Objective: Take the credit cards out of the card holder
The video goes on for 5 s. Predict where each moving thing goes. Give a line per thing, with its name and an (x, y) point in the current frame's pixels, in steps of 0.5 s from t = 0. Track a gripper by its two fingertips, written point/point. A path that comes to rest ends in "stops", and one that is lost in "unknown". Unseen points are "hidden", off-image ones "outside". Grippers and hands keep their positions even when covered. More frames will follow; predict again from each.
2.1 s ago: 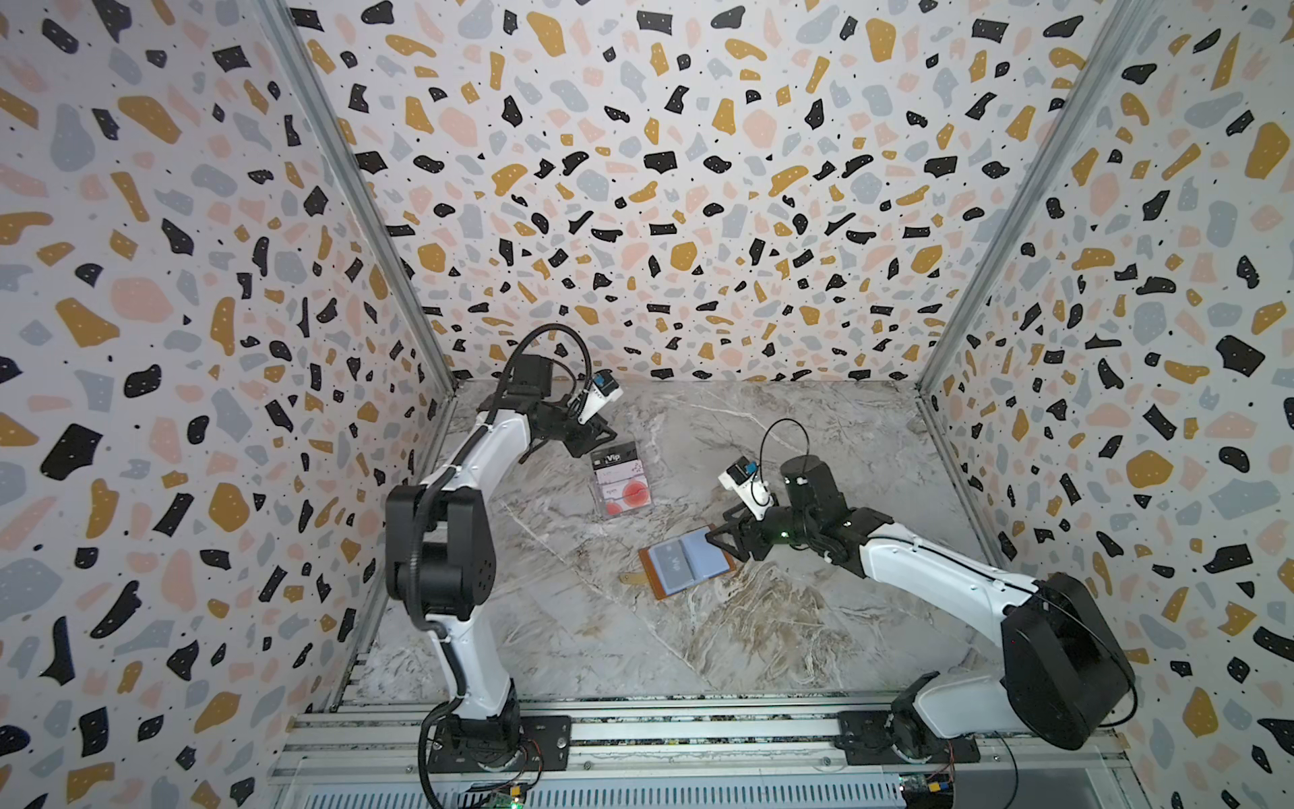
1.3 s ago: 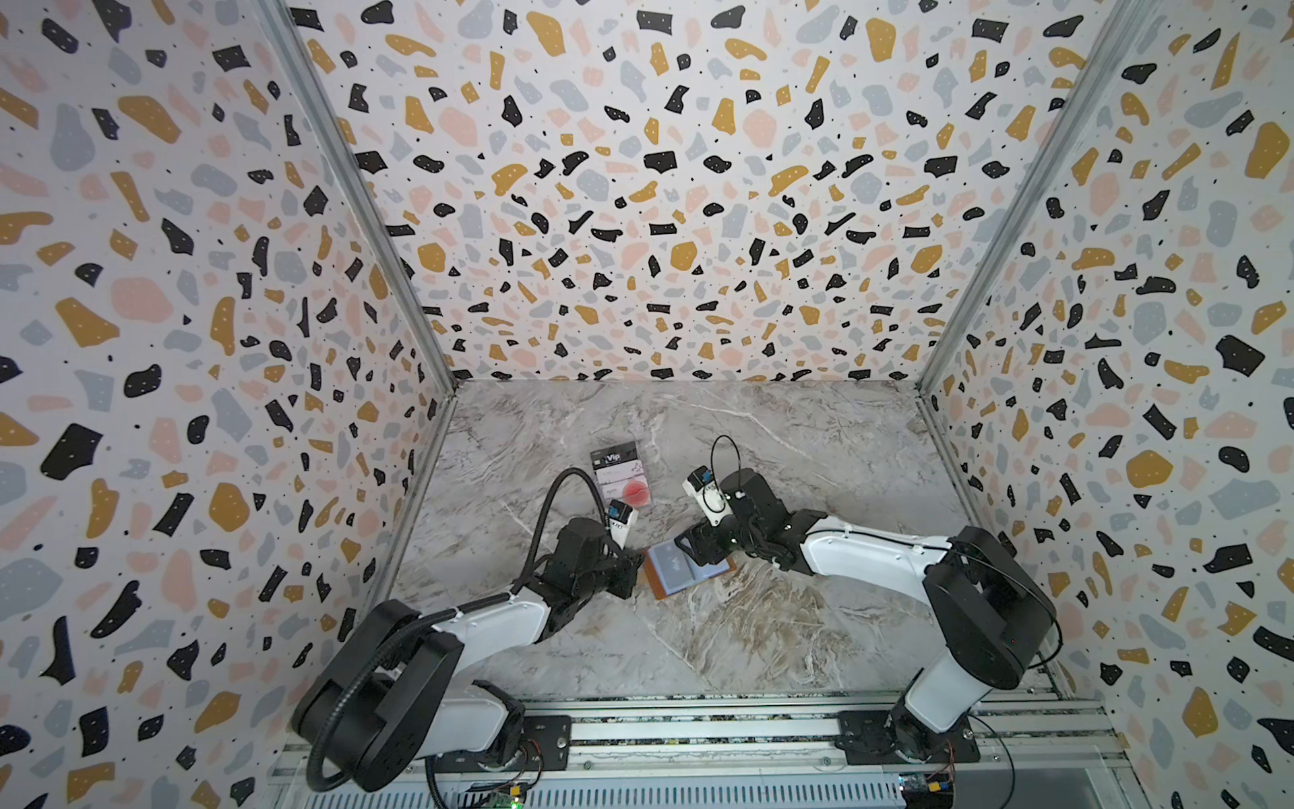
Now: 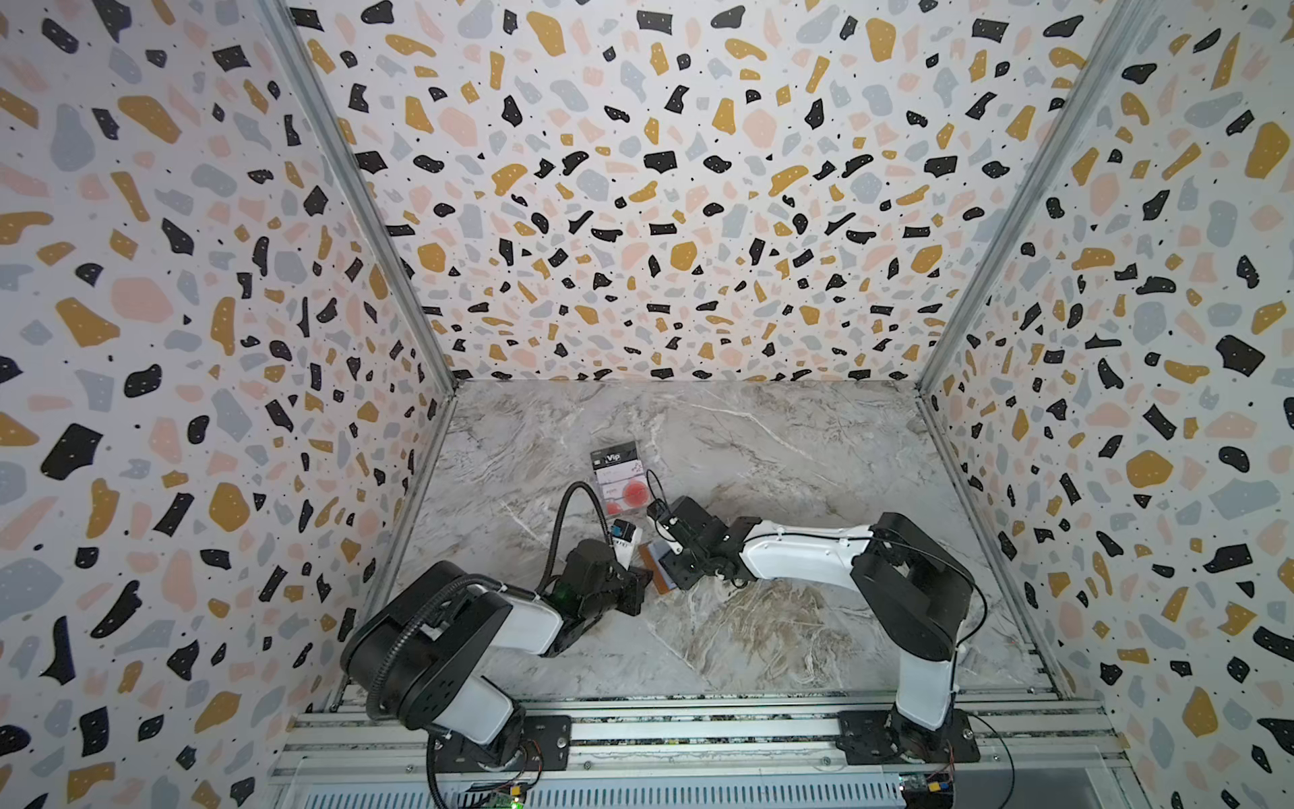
brown card holder with blue sleeves: (681, 560) (694, 551) (705, 546) (709, 544) (706, 542) (706, 542) (706, 542) (706, 542) (706, 540) stops
robot's left gripper: (649, 576)/(650, 576) (649, 575)/(649, 575) (654, 574)/(654, 574) (689, 540)/(689, 540) (683, 567)/(683, 567) (682, 564)/(682, 564) (691, 550)/(692, 550) stops
robot's right gripper: (669, 566)/(688, 549) (693, 548)/(701, 541) (714, 544)/(714, 544) (702, 542)/(722, 529) (694, 562)/(714, 543) (701, 563)/(717, 547) (701, 561)/(715, 548) (700, 562)/(718, 545) (707, 555)/(715, 547) (721, 542)/(721, 541) (732, 518)/(732, 518)

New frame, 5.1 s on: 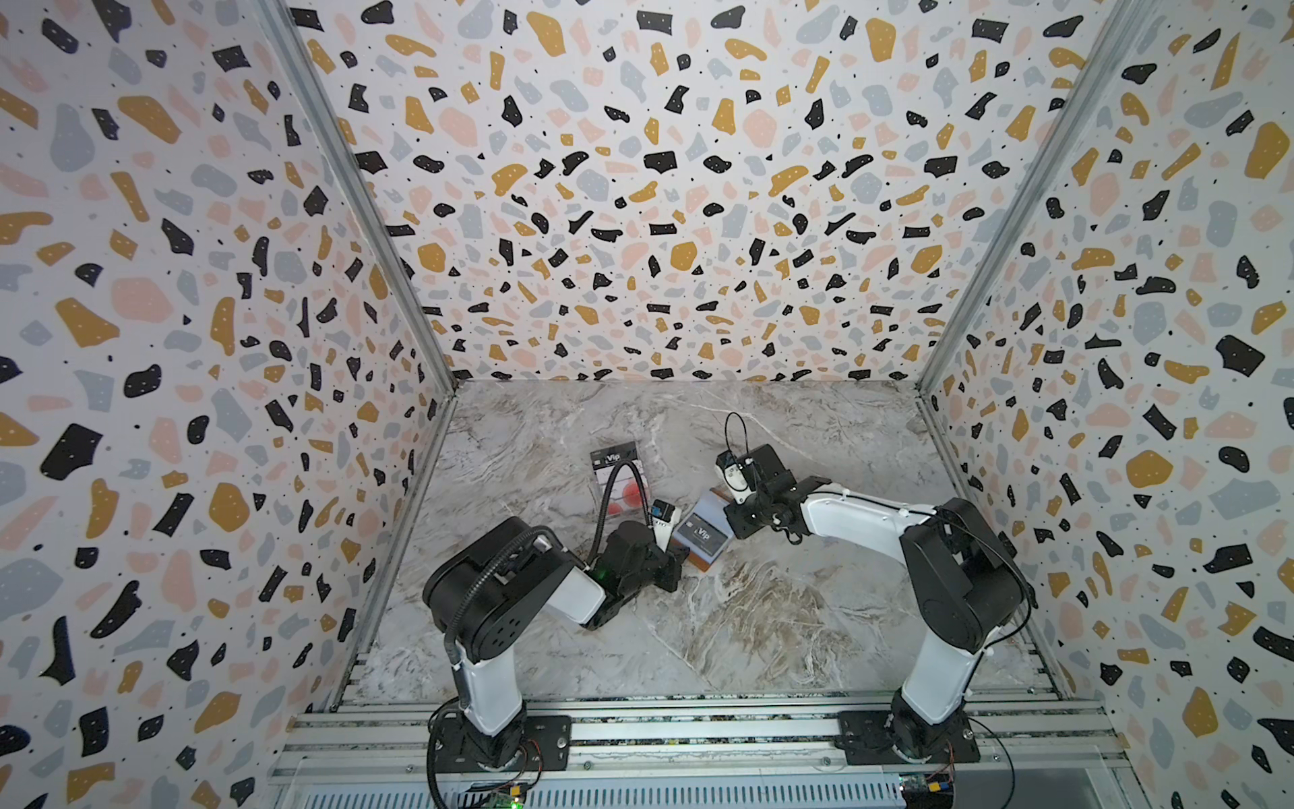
robot's right gripper: (735, 513)/(735, 513) (739, 507)/(759, 498) (719, 516)/(739, 507) (716, 532)/(732, 525) (707, 526)/(725, 521) (681, 550)/(692, 548) (681, 550)/(692, 549) (681, 546)/(686, 546) (683, 545)/(684, 545) (690, 542)/(690, 542) (714, 529)/(714, 529)

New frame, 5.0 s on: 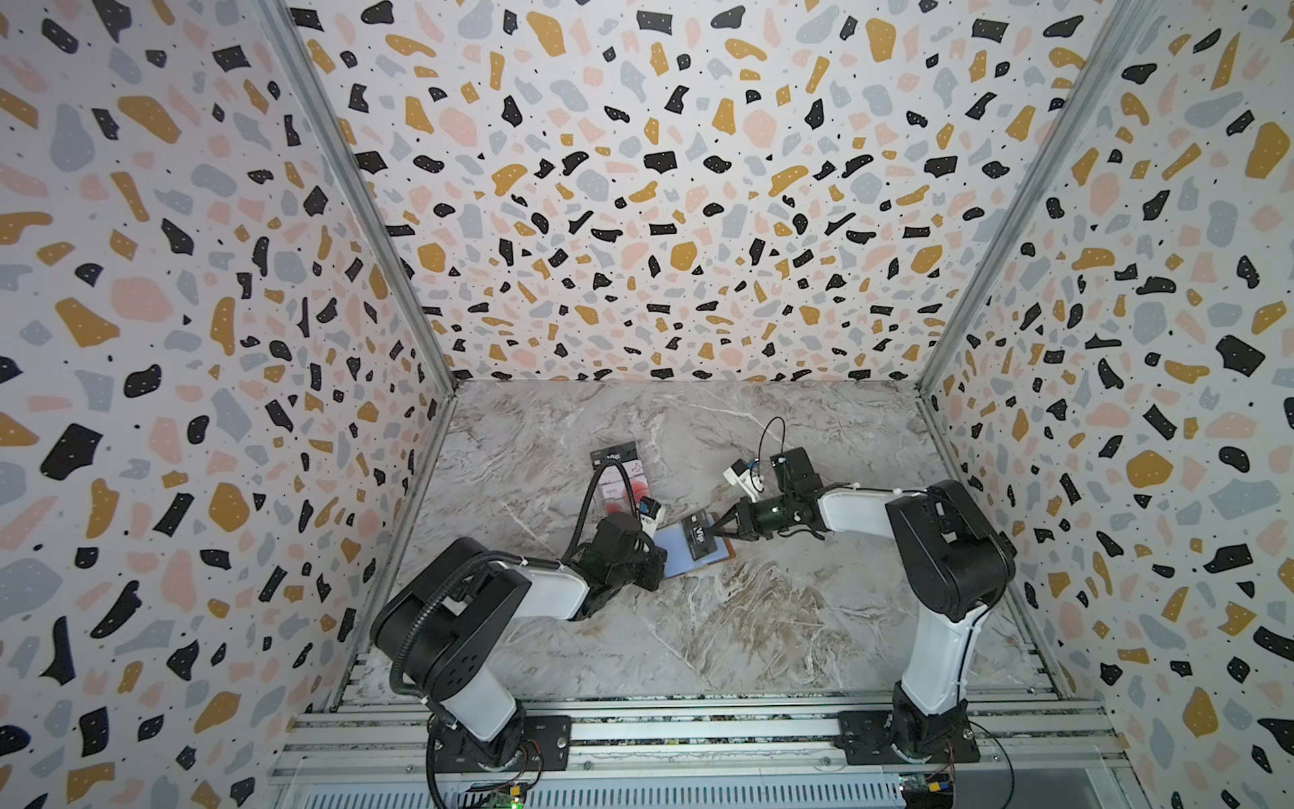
black VIP credit card: (700, 534) (708, 527) (704, 536) (697, 544) (695, 539) (694, 530) (694, 502) (696, 467) (696, 466) (693, 476) (688, 496)
robot's left gripper: (663, 554)/(663, 554) (670, 495)/(684, 503) (680, 505)/(687, 523) (678, 527)/(681, 543) (674, 514)/(679, 530) (677, 534)/(677, 535) (677, 487)/(677, 488) (678, 468)/(678, 468) (679, 466)/(679, 466) (672, 474)/(681, 483) (669, 473)/(677, 493)
robot's right gripper: (712, 531)/(712, 531) (723, 522)/(723, 522) (716, 531)/(716, 531) (707, 541)/(707, 541) (704, 543)/(704, 543) (699, 536)/(700, 532) (706, 532)/(707, 518) (711, 495)/(715, 484) (707, 487)/(708, 483) (707, 488)/(707, 488) (706, 514)/(706, 514)

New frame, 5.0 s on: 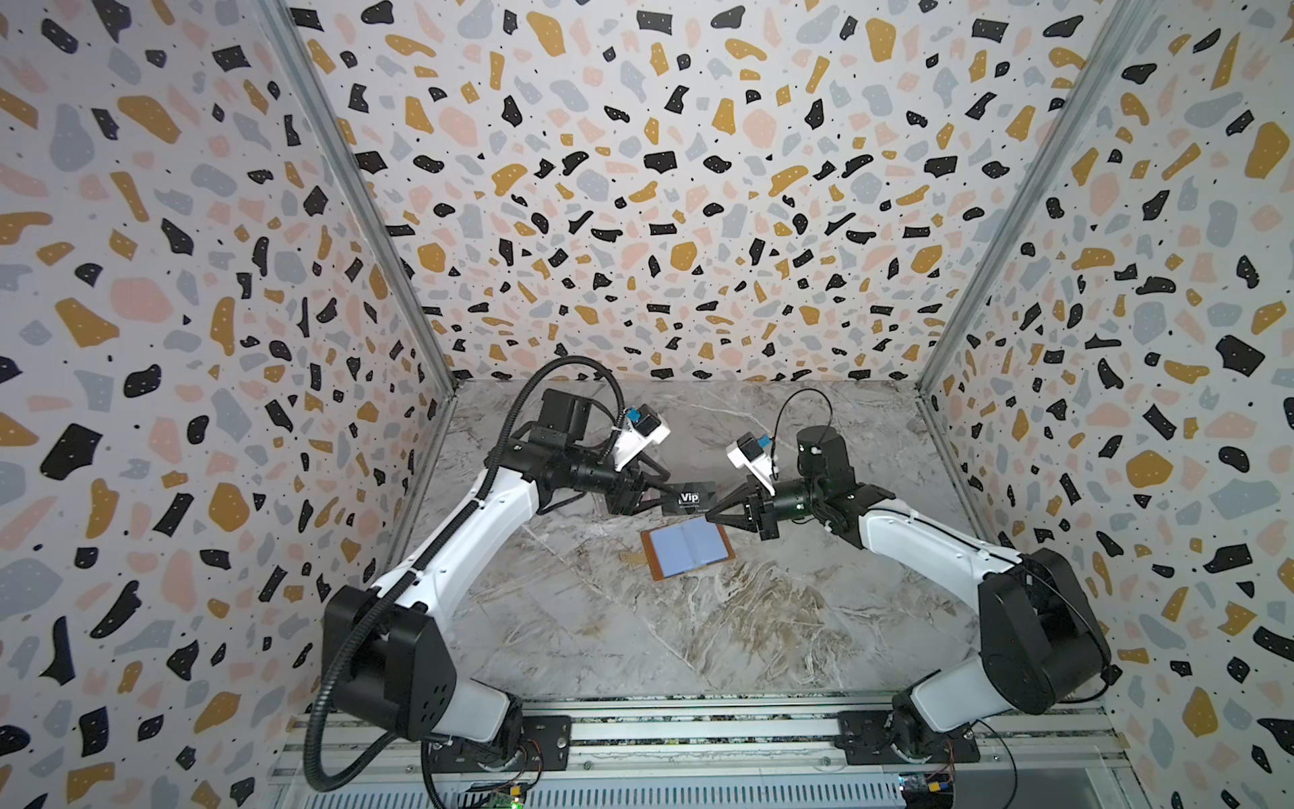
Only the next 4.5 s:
black VIP credit card: (687, 498) (677, 503) (666, 476) (631, 458) (615, 453) stops
robot's left gripper: (669, 477)/(677, 496) (669, 506)/(670, 509) (662, 472)/(662, 472) (616, 450)/(616, 450) (610, 451)/(610, 451) (612, 447)/(612, 447) (603, 437)/(612, 452) (524, 483)/(573, 492) (496, 512)/(548, 509) (486, 512)/(539, 504)
robot's right gripper: (706, 517)/(706, 517) (696, 528)/(695, 524) (714, 522)/(717, 511) (719, 521)/(724, 509) (720, 524)/(726, 512) (720, 522)/(725, 510) (725, 513)/(733, 502) (808, 486)/(855, 477) (848, 501)/(899, 503) (840, 498)/(890, 498)

